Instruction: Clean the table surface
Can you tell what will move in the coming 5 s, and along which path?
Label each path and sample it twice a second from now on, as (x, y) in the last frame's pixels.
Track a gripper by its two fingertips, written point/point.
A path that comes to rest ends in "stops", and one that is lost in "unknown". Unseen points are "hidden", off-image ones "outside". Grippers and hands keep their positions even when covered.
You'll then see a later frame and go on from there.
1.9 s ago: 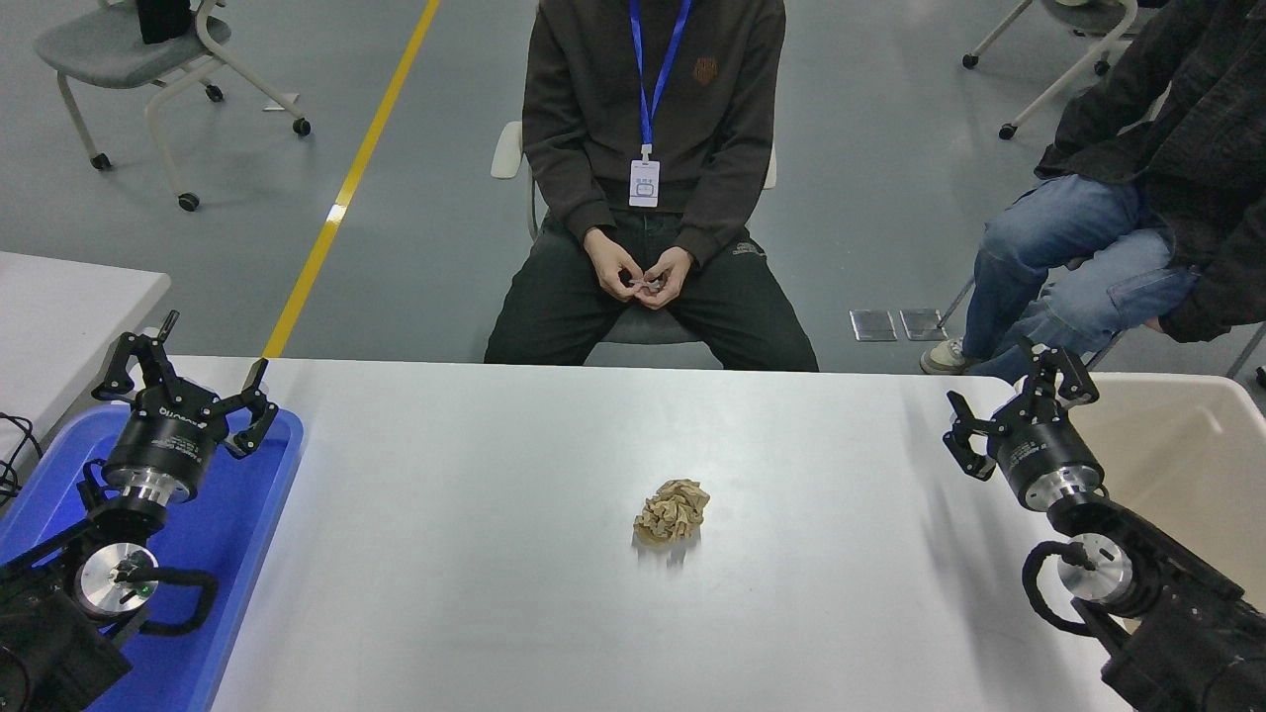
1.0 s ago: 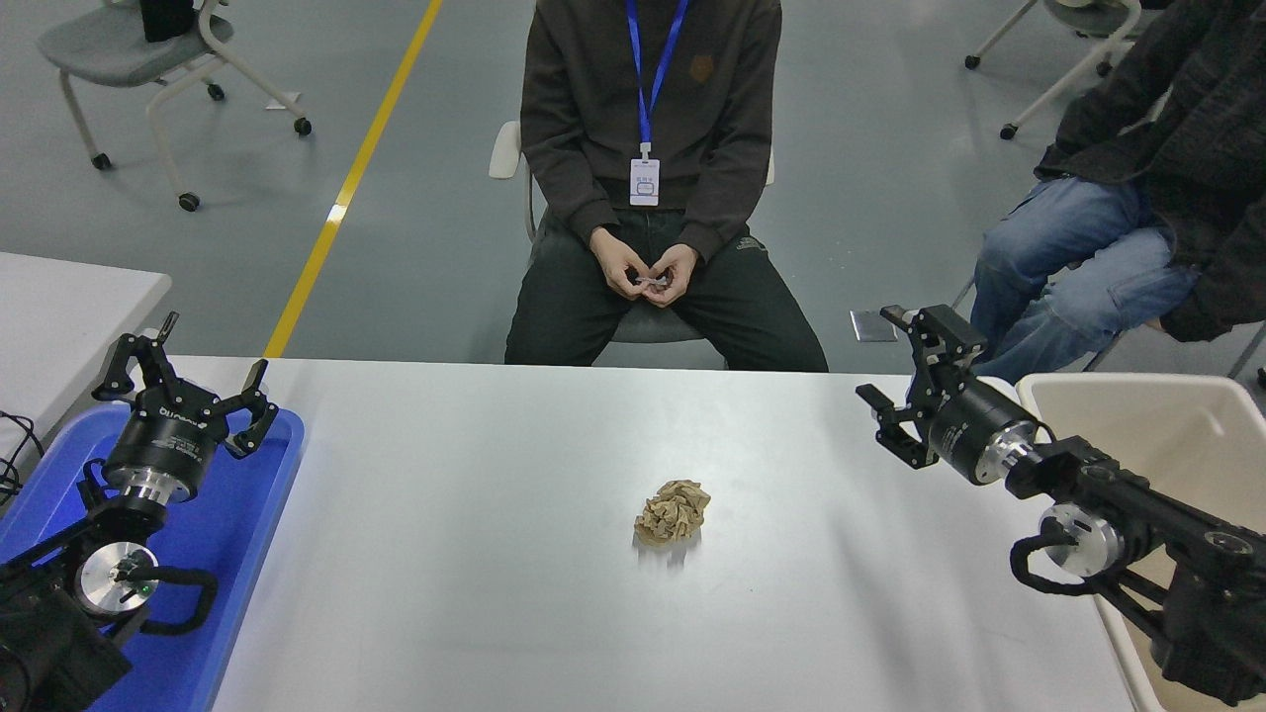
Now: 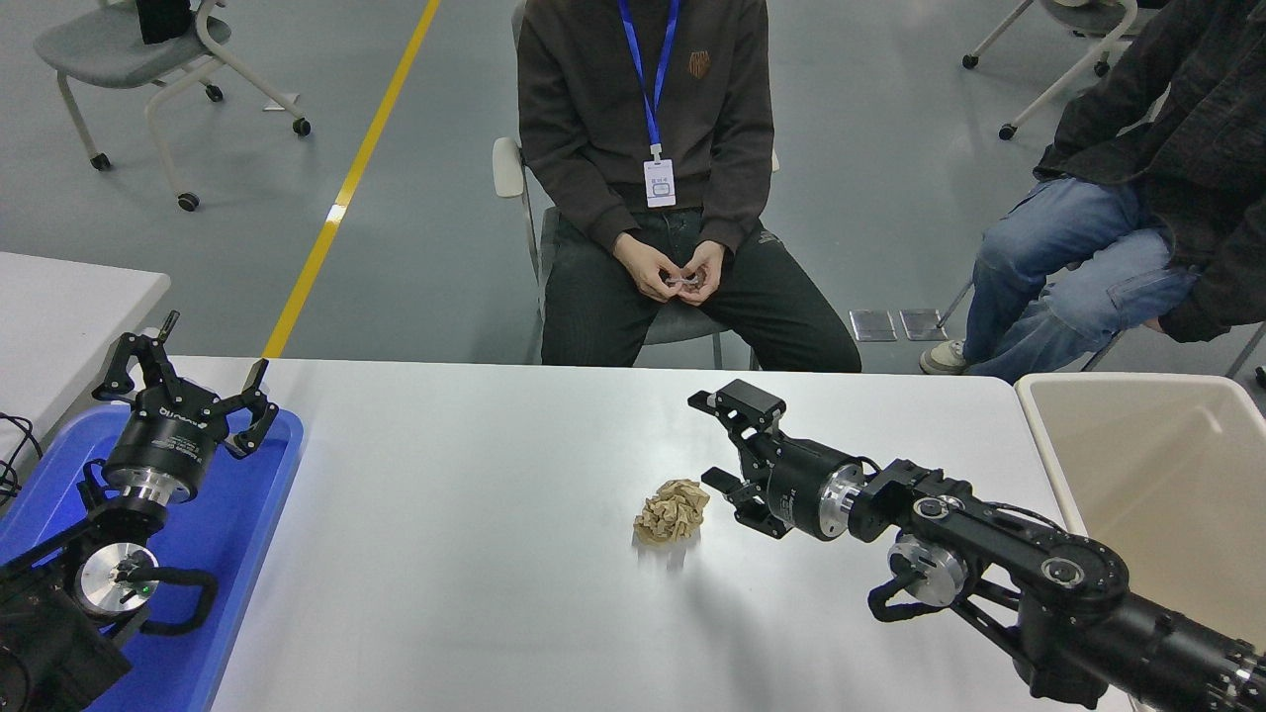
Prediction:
crumpled brown paper ball: (672, 512) (672, 512) (672, 512) (672, 512) (672, 512) (671, 514) (671, 514) (669, 513) (664, 509) (663, 499) (647, 500)
robot's right gripper: (688, 397)/(699, 467) (664, 478)/(723, 526) (656, 489)/(716, 540) (684, 452)/(735, 510) (643, 467)/(693, 525) (641, 480)/(692, 535) (645, 491)/(697, 543) (642, 484)/(687, 531) (644, 493)/(668, 517) (655, 507)/(655, 507) (649, 510)/(649, 510)

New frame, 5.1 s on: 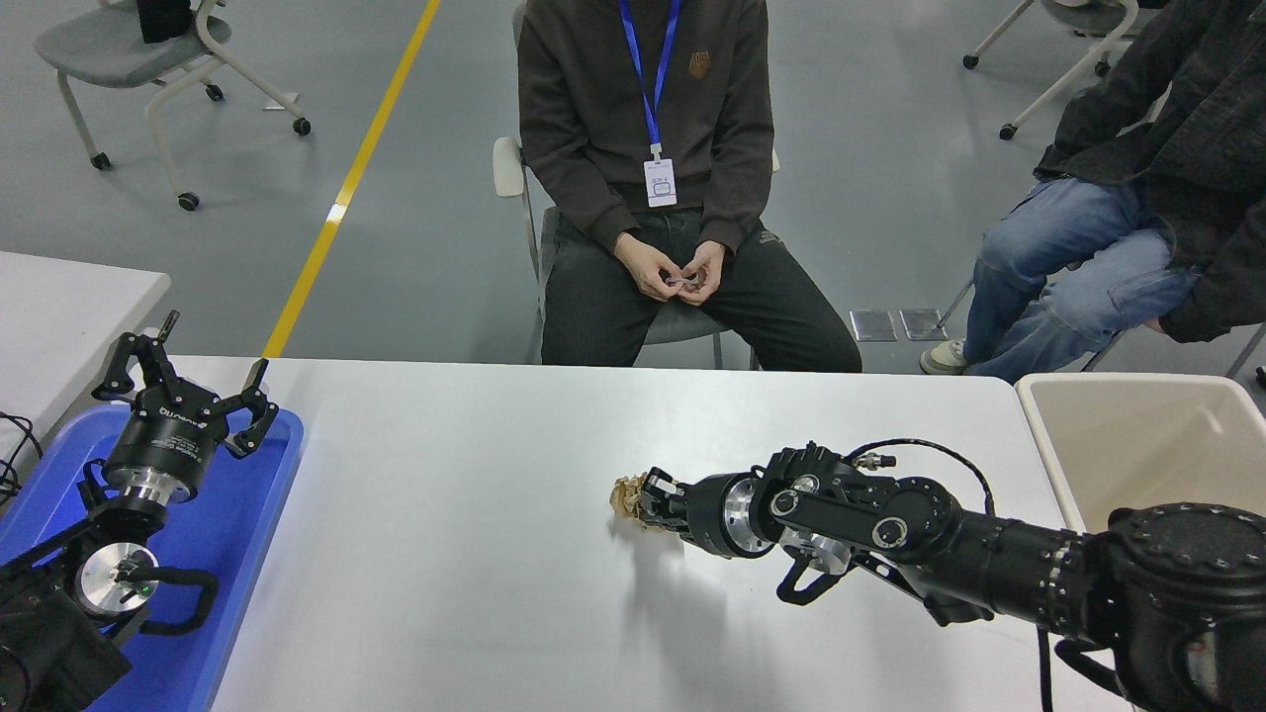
crumpled brown paper ball: (643, 500) (607, 500) (624, 462) (715, 384) (872, 304) (1051, 271) (1141, 273) hidden (1213, 522) (1179, 526) (1180, 519)
robot's right gripper: (639, 512)/(639, 512) (579, 533)/(579, 533) (616, 482)/(616, 482) (700, 402)/(700, 402) (869, 302)/(869, 302) (1057, 265)/(1057, 265) (1244, 287)/(1244, 287) outside (1244, 507)/(1244, 507) (1172, 529)/(1172, 529) (1168, 518)/(1168, 518)

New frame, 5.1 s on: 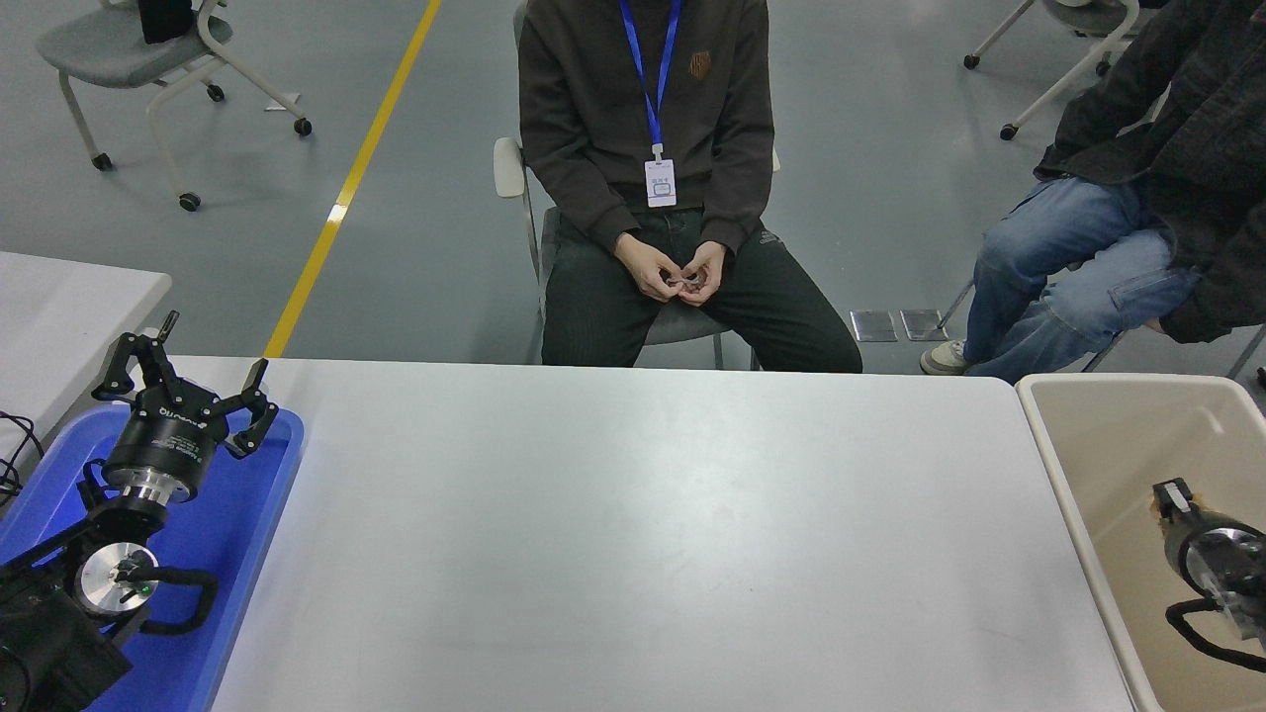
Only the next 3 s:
robot's right gripper: (1171, 515)/(1171, 515) (1170, 463)/(1206, 536) (1179, 453)/(1215, 525) (1201, 437)/(1232, 511) (1160, 393)/(1137, 465) (1099, 305)/(1027, 359) (1076, 310)/(991, 351)

